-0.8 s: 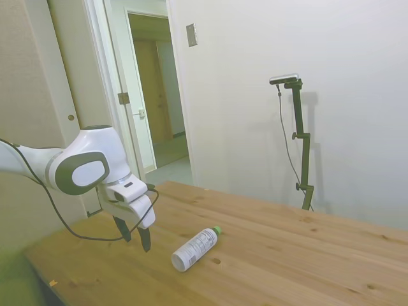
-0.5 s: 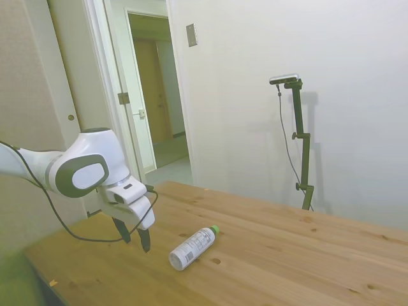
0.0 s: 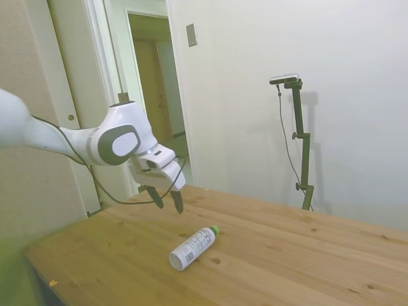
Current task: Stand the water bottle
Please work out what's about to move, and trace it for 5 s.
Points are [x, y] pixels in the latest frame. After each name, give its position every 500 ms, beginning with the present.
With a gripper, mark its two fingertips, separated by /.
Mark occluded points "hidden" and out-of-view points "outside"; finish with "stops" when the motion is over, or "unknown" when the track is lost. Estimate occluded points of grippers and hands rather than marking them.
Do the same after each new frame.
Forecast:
white water bottle with green cap: [193, 248] [193, 248] [193, 248] [193, 248] [193, 249] [195, 245] [209, 223] [225, 211] [241, 199] [254, 190] [254, 192]
gripper: [180, 210]/[163, 206] [216, 215]/[200, 211] [224, 230]/[207, 225] [226, 239]/[210, 234] [223, 239]/[212, 235] [221, 236]/[217, 234] [235, 192]/[231, 190] [248, 176]/[245, 175] [253, 170]/[251, 168] [259, 170]/[256, 168] [257, 173]/[255, 171]

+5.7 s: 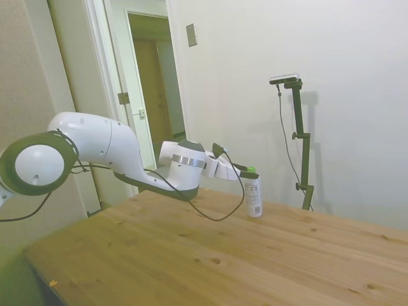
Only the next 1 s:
gripper: [255, 176]/[246, 171] [224, 182]/[212, 177] [189, 210]/[175, 205]

